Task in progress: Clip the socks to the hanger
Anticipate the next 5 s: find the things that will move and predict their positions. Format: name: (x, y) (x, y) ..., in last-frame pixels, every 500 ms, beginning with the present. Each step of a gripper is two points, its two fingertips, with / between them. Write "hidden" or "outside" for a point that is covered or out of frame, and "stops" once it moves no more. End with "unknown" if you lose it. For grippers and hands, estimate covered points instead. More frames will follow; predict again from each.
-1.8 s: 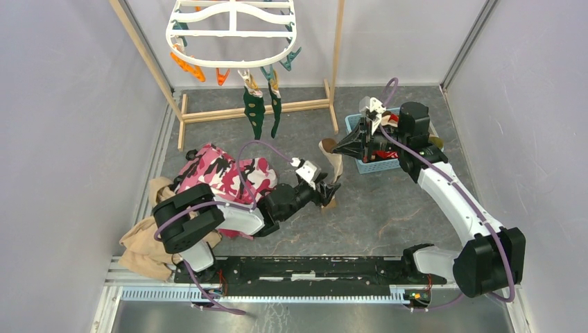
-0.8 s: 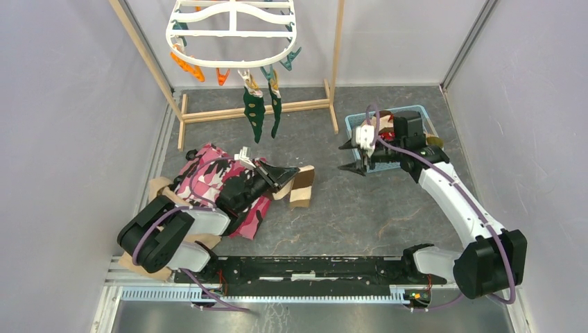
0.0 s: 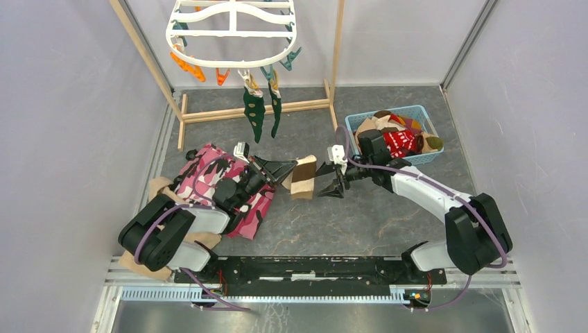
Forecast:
beige and brown striped sock: (301, 178) (298, 175) (304, 175) (307, 173) (309, 172) (309, 173) (307, 178) (303, 191) (300, 197) (300, 196) (306, 192)
robot's left gripper: (297, 161)/(297, 161) (297, 161)/(297, 161) (298, 161)/(298, 161) (296, 159)/(294, 156) (287, 174)/(291, 176) (297, 188)/(301, 190) (303, 188)/(303, 188) (301, 180)/(301, 180) (301, 176)/(301, 176) (302, 174)/(302, 174) (291, 165)/(287, 159)
robot's right gripper: (316, 195)/(313, 176) (302, 195)/(301, 183) (304, 184)/(306, 174) (306, 179)/(306, 179) (311, 175)/(311, 175) (311, 177)/(311, 177) (311, 171)/(311, 167) (326, 185)/(320, 160) (318, 190)/(311, 168) (311, 182)/(310, 178) (317, 178)/(317, 178)

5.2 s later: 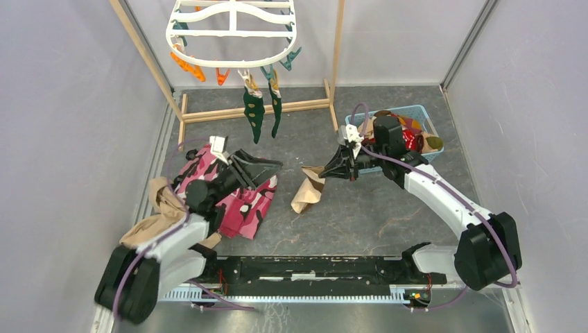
beige and brown striped sock: (309, 190) (306, 191) (303, 194) stops
robot's left gripper: (282, 162)/(281, 166) (306, 171)/(306, 171) (303, 162)/(304, 163) (263, 160)/(282, 170) (227, 110)/(247, 111) (215, 83)/(236, 83) (216, 77)/(236, 78) (213, 72)/(232, 73) (216, 71)/(235, 72) (217, 70)/(232, 71) (222, 69)/(230, 70)
robot's right gripper: (319, 174)/(319, 174) (308, 182)/(308, 182) (310, 183)/(310, 183) (311, 184)/(311, 184) stops

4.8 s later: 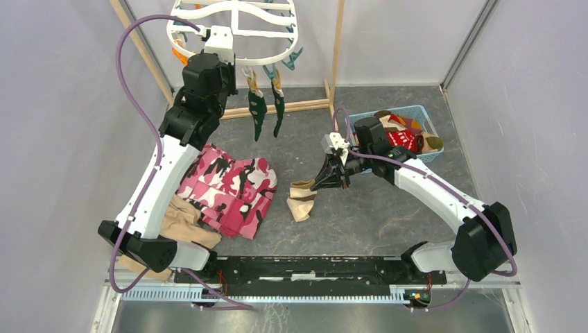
beige and brown striped sock: (301, 200) (300, 193) (272, 156) (253, 146) (246, 139) (248, 131) (244, 136) (243, 135) (243, 134) stops
robot's right gripper: (310, 187)/(310, 187) (307, 179)/(307, 179) (267, 144)/(267, 144) (248, 131)/(248, 131) (237, 108)/(237, 108) (236, 105)/(236, 105) (234, 101)/(234, 101) (232, 99)/(232, 99) (234, 104)/(234, 104) (232, 101)/(232, 101) (234, 97)/(234, 97)

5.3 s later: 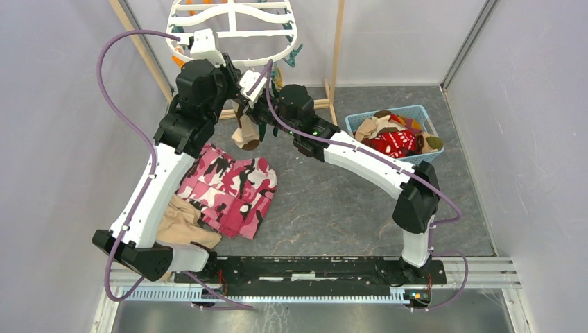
beige and brown striped sock: (245, 128) (242, 130) (245, 125) (245, 124) (245, 123) (240, 120) stops
robot's left gripper: (232, 72)/(238, 71) (232, 73)/(239, 72) (233, 73)/(240, 72) (233, 73)/(240, 72) (224, 73)/(243, 69) (216, 79)/(241, 75) (214, 104)/(240, 106) (244, 156)/(264, 168) (239, 168)/(261, 175) (229, 172)/(253, 175) (228, 172)/(252, 175)
robot's right gripper: (234, 96)/(234, 96) (234, 93)/(234, 93) (236, 89)/(236, 89) (237, 88)/(237, 88) (237, 88)/(237, 88) (234, 98)/(240, 85) (255, 121)/(256, 101) (341, 137)/(345, 109) (384, 120)/(396, 110) (377, 125)/(388, 114) (370, 134)/(380, 120)

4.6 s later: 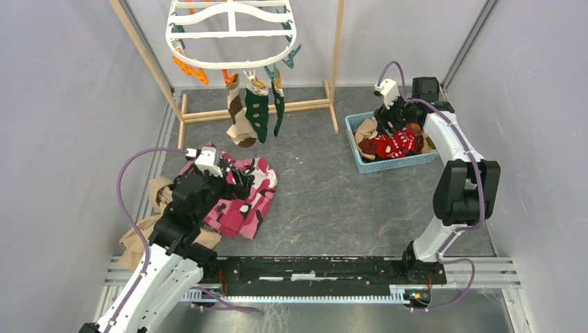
beige and brown striped sock: (377, 125) (377, 125) (377, 125) (391, 117) (397, 114) (380, 125) (348, 160) (336, 167) (336, 169) (333, 171) (315, 180)
robot's left gripper: (228, 172)/(252, 175) (228, 172)/(252, 175) (228, 172)/(252, 175) (228, 172)/(252, 175) (228, 172)/(252, 175) (244, 170)/(264, 178) (298, 192)/(307, 206) (314, 186)/(326, 198) (325, 167)/(338, 177) (333, 169)/(333, 169) (316, 175)/(316, 175)
robot's right gripper: (377, 130)/(388, 117) (373, 133)/(382, 120) (379, 128)/(380, 126) (392, 113)/(392, 113) (403, 100)/(403, 100) (384, 112)/(384, 112) (344, 153)/(344, 153) (335, 153)/(335, 153) (330, 157)/(330, 157) (330, 158)/(330, 158) (331, 158)/(332, 143)

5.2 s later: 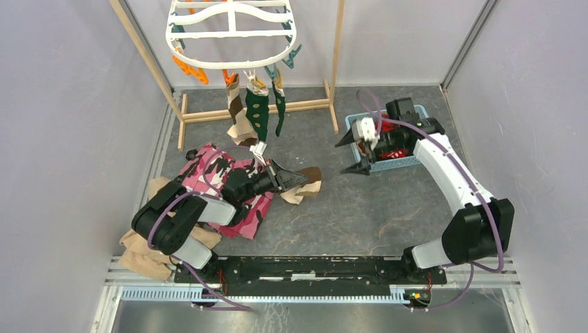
beige and brown striped sock: (303, 185) (310, 191) (311, 189) (311, 187) (310, 187) (320, 184) (328, 181) (325, 185) (324, 189) (322, 193) (321, 198)
robot's left gripper: (308, 177)/(308, 177) (309, 182)/(309, 182) (311, 178)/(311, 178) (311, 175)/(311, 175) (312, 175)/(312, 175) (300, 185)/(298, 179) (276, 171)/(285, 187) (301, 178)/(312, 198) (312, 177)/(312, 177) (311, 183)/(311, 183) (313, 187)/(313, 187)
robot's right gripper: (340, 171)/(335, 147) (337, 175)/(331, 149) (326, 185)/(320, 159) (318, 187)/(312, 160) (314, 179)/(314, 178) (319, 174)/(319, 174) (325, 169)/(325, 169) (324, 172)/(324, 172) (323, 180)/(323, 180) (326, 191)/(320, 176) (320, 194)/(317, 185)

